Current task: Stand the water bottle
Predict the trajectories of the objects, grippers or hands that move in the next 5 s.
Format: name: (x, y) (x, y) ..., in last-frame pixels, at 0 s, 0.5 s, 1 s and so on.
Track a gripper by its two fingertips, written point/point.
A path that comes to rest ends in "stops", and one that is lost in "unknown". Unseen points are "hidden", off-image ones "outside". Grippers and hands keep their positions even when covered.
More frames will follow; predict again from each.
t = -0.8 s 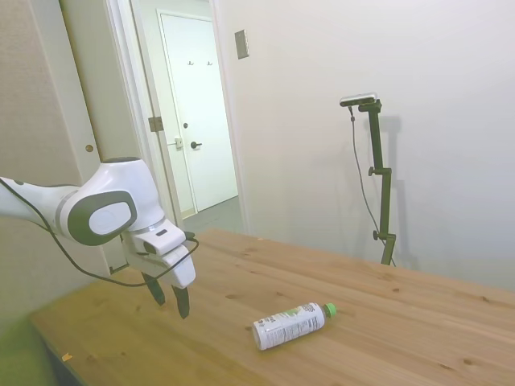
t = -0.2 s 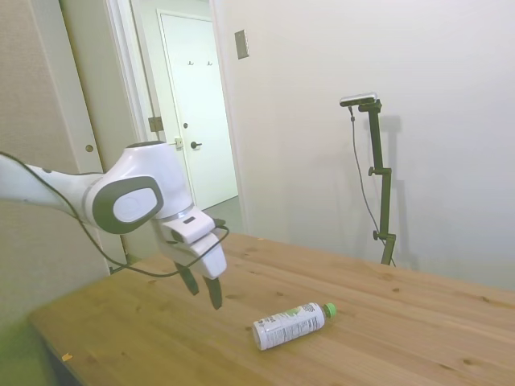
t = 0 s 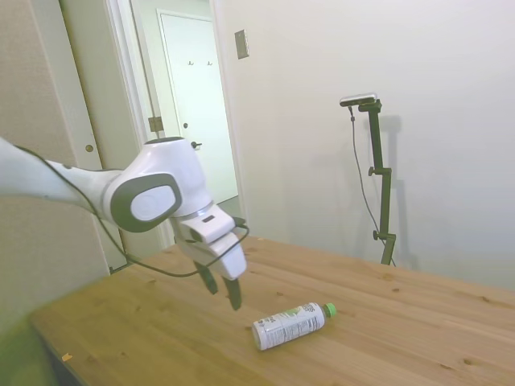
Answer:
white water bottle with green cap: (293, 326) (293, 326) (293, 326) (293, 326) (293, 326) (292, 325) (283, 305) (269, 276) (266, 257) (287, 259) (302, 262)
gripper: (243, 304)/(221, 291) (316, 295)/(292, 281) (342, 304)/(319, 290) (337, 314)/(315, 300) (336, 320)/(315, 306) (334, 320)/(316, 308) (326, 318)/(316, 312) (313, 287)/(307, 283) (282, 230)/(279, 228) (304, 232)/(303, 230) (321, 233)/(322, 230)

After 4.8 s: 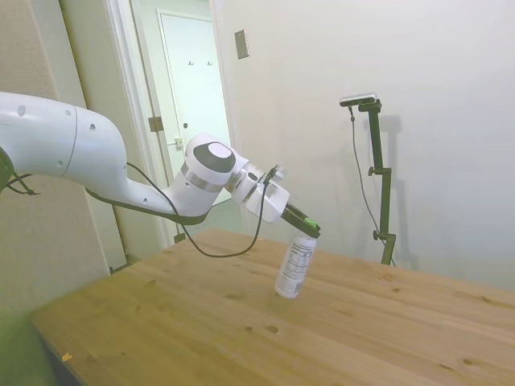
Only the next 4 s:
white water bottle with green cap: (297, 261) (307, 264) (318, 267) (320, 270) (317, 273) stops
gripper: (315, 232)/(315, 229) (327, 231)/(328, 228) (331, 236)/(333, 233) (332, 244)/(334, 241) (332, 246)/(335, 242) (329, 247)/(335, 238) (301, 245)/(305, 236) (265, 256)/(262, 249) (243, 274)/(228, 268)

